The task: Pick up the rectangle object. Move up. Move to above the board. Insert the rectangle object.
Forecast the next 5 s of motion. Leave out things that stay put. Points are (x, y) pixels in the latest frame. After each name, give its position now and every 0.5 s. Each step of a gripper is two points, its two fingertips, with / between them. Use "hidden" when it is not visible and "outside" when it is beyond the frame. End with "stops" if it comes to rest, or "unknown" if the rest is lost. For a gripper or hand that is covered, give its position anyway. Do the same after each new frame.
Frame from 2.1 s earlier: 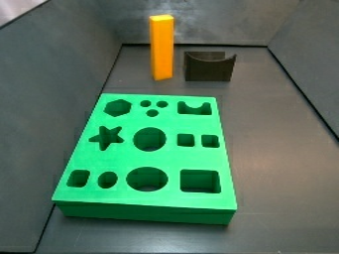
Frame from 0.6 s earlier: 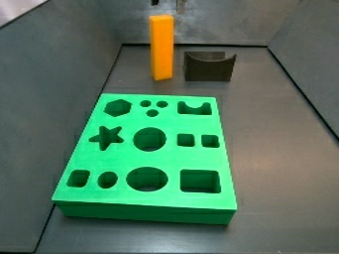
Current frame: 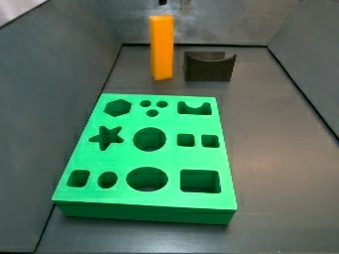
orange rectangular block: (162, 48) (162, 48) (162, 48) (161, 47) (162, 43) (164, 35) (166, 25) (167, 13) (168, 2) (165, 0) (161, 1)
gripper: (185, 12)/(165, 5) (186, 19)/(165, 11) (172, 35)/(153, 25) (166, 32)/(158, 28) (169, 30)/(160, 26) (171, 29)/(163, 25) (171, 6)/(162, 3) outside outside outside outside

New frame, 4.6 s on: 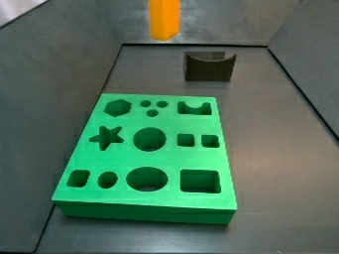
orange rectangular block: (164, 0) (161, 1) (154, 5) (149, 14) (150, 22) (152, 28) (153, 33) (163, 48) (179, 69) (209, 83) (223, 87)
gripper: outside outside outside outside outside outside outside outside (188, 54)/(181, 38) (216, 65)/(208, 47) (240, 67)/(230, 49)

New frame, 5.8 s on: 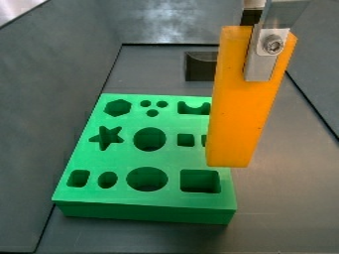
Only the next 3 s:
orange rectangular block: (246, 93) (240, 98) (226, 115) (220, 119) (217, 127) (213, 135) (217, 144)
gripper: (256, 77)/(246, 59) (251, 83)/(241, 64) (235, 103)/(225, 82) (229, 108)/(220, 86) (221, 119)/(213, 97) (224, 127)/(218, 105) (226, 139)/(220, 117)

